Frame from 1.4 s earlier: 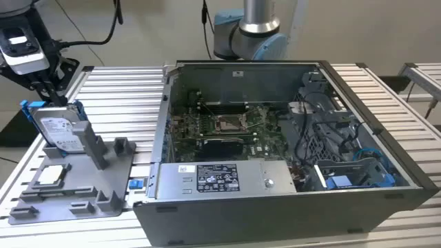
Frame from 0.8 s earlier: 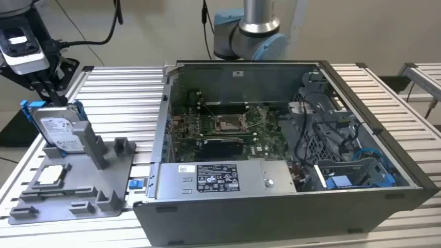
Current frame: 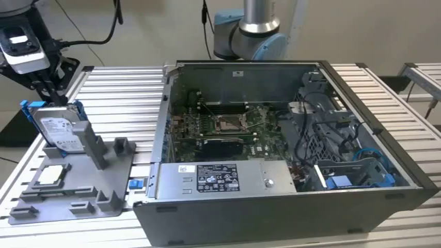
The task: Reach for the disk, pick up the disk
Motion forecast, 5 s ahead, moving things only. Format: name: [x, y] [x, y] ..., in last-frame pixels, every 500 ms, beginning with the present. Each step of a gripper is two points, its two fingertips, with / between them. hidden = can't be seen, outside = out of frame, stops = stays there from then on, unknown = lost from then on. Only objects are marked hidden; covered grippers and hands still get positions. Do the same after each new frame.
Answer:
gripper: [65, 105]/[65, 105] [66, 102]/[66, 102] [59, 99]/[59, 99] [48, 99]/[48, 99] [40, 100]/[40, 100] stops

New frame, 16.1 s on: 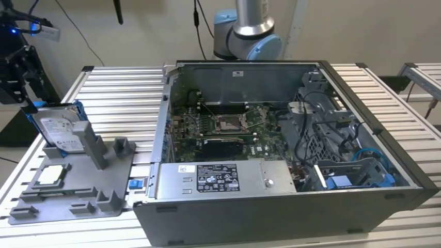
gripper: [45, 91]/[29, 116] [49, 92]/[34, 117] [50, 95]/[35, 120] [52, 98]/[38, 124] [53, 101]/[40, 127] [55, 104]/[42, 130] [58, 107]/[45, 132] [55, 124]/[55, 124] stops

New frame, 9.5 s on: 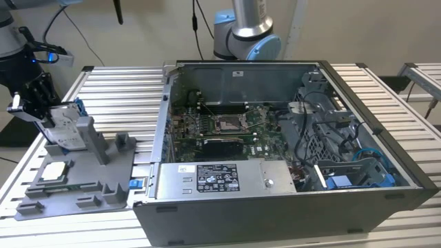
hard disk in blue caddy: [62, 126] [62, 126] [61, 124] [59, 121] [58, 119] [57, 117] [56, 115] [55, 113] [54, 111] [53, 109] [52, 108]
gripper: [55, 125]/[55, 125] [55, 125]/[55, 125] [54, 123]/[54, 123] [52, 120]/[52, 120] [50, 116]/[50, 116] [48, 114]/[48, 114] [47, 112]/[47, 112] [46, 111]/[46, 111] [45, 109]/[45, 109] [44, 107]/[44, 107] [43, 106]/[43, 106]

